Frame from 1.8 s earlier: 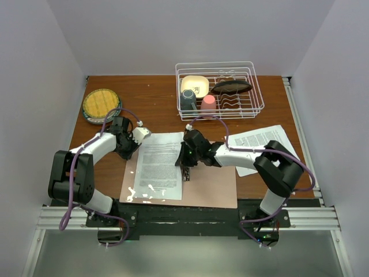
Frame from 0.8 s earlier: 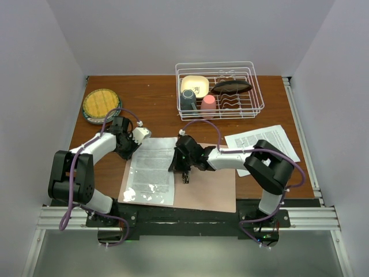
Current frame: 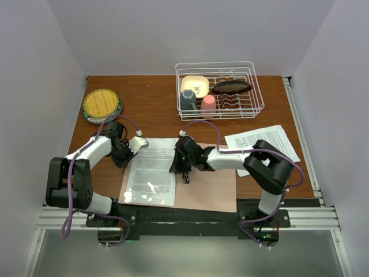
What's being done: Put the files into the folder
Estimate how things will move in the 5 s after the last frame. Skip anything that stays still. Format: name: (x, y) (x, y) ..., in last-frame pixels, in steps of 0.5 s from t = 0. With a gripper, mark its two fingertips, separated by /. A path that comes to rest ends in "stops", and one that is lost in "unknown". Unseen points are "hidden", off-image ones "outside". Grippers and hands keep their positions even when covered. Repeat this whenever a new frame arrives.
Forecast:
pink folder with metal clip: (180, 175) (181, 175) (181, 177) (180, 179) (180, 181) (180, 181) (180, 181) (172, 175) (172, 163) (173, 163) (177, 160)
printed sheet with plastic cover: (152, 172) (153, 170) (152, 171) (151, 172) (150, 173) (150, 173) (150, 172) (142, 170) (144, 167) (144, 166) (149, 151)
robot's left gripper: (126, 167)/(126, 167) (126, 166)/(126, 166) (127, 166)/(127, 166) (127, 166)/(127, 166) (127, 155)/(127, 155) (148, 144)/(148, 144) (167, 157)/(167, 157) (173, 162)/(173, 162) (171, 153)/(171, 153) (170, 154)/(170, 154) (180, 148)/(180, 148)
robot's right gripper: (170, 170)/(171, 170) (171, 169)/(171, 169) (168, 170)/(168, 170) (166, 172)/(168, 172) (175, 161)/(185, 161) (194, 178)/(202, 177) (186, 180)/(192, 180) (180, 174)/(184, 174) (183, 160)/(185, 160) (183, 159)/(184, 160) (186, 160)/(188, 160)

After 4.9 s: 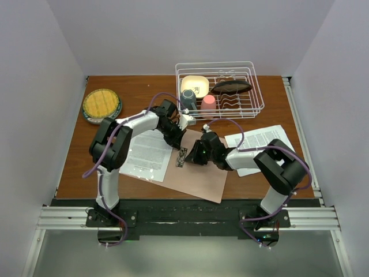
robot's left gripper: (180, 148)/(180, 148) (170, 151)/(171, 152) (164, 154)/(165, 154) (177, 159)/(177, 159) (179, 160)/(179, 160) (178, 163)/(178, 163) (178, 161)/(178, 161) (179, 161)/(179, 161) (179, 160)/(179, 160) (181, 155)/(181, 155) (183, 140)/(183, 140)
robot's right gripper: (186, 160)/(188, 160) (189, 157)/(192, 158) (194, 161)/(195, 161) (189, 160)/(189, 160) (187, 160)/(187, 160) (186, 159)/(186, 159) (186, 159)/(186, 159) (186, 159)/(186, 159) (185, 157)/(185, 157) (186, 159)/(186, 159) (186, 162)/(186, 162)

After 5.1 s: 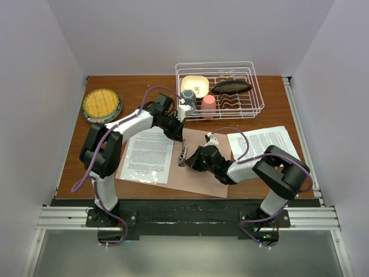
white printed sheet: (264, 150) (264, 150) (264, 150) (264, 150) (264, 150) (258, 151) (249, 155) (247, 156) (246, 156) (235, 159) (231, 165)
robot's left gripper: (182, 140)/(182, 140) (170, 142)/(170, 142) (167, 140)/(167, 140) (166, 141)/(166, 141) (165, 147)/(165, 147) (162, 151)/(162, 151) (160, 150)/(160, 150) stops
robot's right gripper: (186, 162)/(186, 162) (195, 148)/(208, 151) (236, 159)/(252, 171) (241, 161)/(257, 173) (242, 156)/(253, 163) (233, 155)/(243, 159) (226, 161)/(235, 161) (217, 149)/(228, 151) (220, 150)/(228, 152) (203, 158)/(211, 158) (196, 171)/(203, 170)

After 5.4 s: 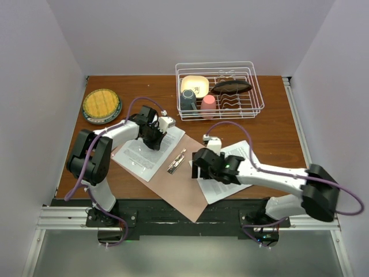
pink folder with metal clip: (172, 163) (172, 163) (172, 164) (170, 163) (165, 162) (166, 160) (167, 158) (165, 155) stops
printed sheet with plastic cover: (149, 147) (149, 147) (148, 148) (144, 149) (137, 152) (137, 156) (138, 151) (138, 146) stops
white printed sheet: (228, 171) (228, 171) (227, 169) (225, 163) (221, 152) (218, 143) (209, 152) (205, 153) (205, 154) (205, 154) (200, 152)
robot's left gripper: (159, 149)/(159, 149) (159, 149)/(159, 149) (159, 152)/(159, 152) (172, 165)/(172, 165) (167, 167)/(167, 167) (172, 165)/(172, 165) (172, 162)/(172, 162) (166, 159)/(166, 159) (165, 159)/(165, 159) (165, 160)/(165, 160) (161, 156)/(161, 156)
robot's right gripper: (194, 171)/(212, 171) (228, 183)/(244, 194) (213, 165)/(230, 174) (213, 166)/(229, 173) (207, 155)/(222, 160) (205, 149)/(219, 150) (197, 159)/(210, 156) (205, 153)/(223, 152) (224, 161)/(240, 167) (218, 153)/(230, 161) (215, 151)/(222, 157)

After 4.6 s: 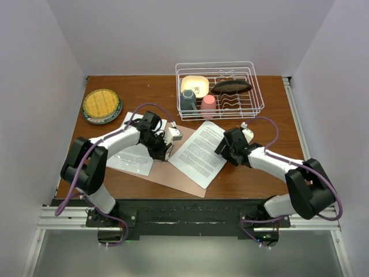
pink folder with metal clip: (165, 155) (165, 155) (165, 151) (165, 151) (165, 151) (165, 151) (166, 152) (167, 156) (167, 160) (167, 160) (171, 160)
printed sheet with plastic cover: (138, 144) (138, 144) (139, 140) (139, 140) (139, 140) (139, 140) (139, 141) (139, 148) (138, 154) (138, 154) (143, 156)
white printed sheet: (205, 154) (200, 152) (199, 151) (203, 157) (196, 159) (193, 158) (192, 156) (194, 159) (196, 161) (196, 161) (201, 160)
robot's left gripper: (164, 160)/(164, 160) (159, 154)/(159, 154) (159, 148)/(159, 148) (159, 148)/(159, 148) (159, 148)/(159, 148) (159, 148)/(159, 148) (160, 149)/(160, 149) (161, 154)/(161, 154) (162, 161)/(162, 161) (166, 163)/(166, 163) (172, 161)/(172, 161)
robot's right gripper: (216, 152)/(228, 159) (216, 152)/(222, 157) (220, 157)/(220, 157) (224, 162)/(224, 162) (218, 160)/(218, 160) (215, 157)/(215, 157) (213, 155)/(213, 155) (208, 153)/(218, 155) (214, 154)/(226, 157) (208, 137)/(213, 139) (203, 140)/(208, 141)

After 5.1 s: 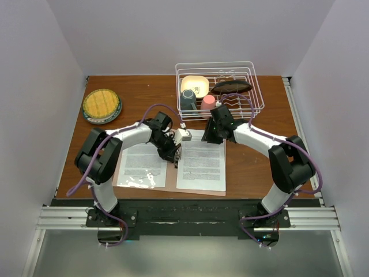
robot's left gripper: (174, 161)/(174, 161) (169, 151)/(172, 156) (163, 135)/(173, 147) (163, 129)/(172, 138) (170, 134)/(177, 141) (172, 140)/(180, 146) (173, 137)/(182, 143) (174, 139)/(180, 143) (174, 140)/(179, 143) stops
robot's right gripper: (203, 140)/(208, 141) (196, 143)/(201, 144) (194, 145)/(198, 145) (194, 140)/(198, 141) (195, 149)/(198, 149) (193, 149)/(196, 150) stops

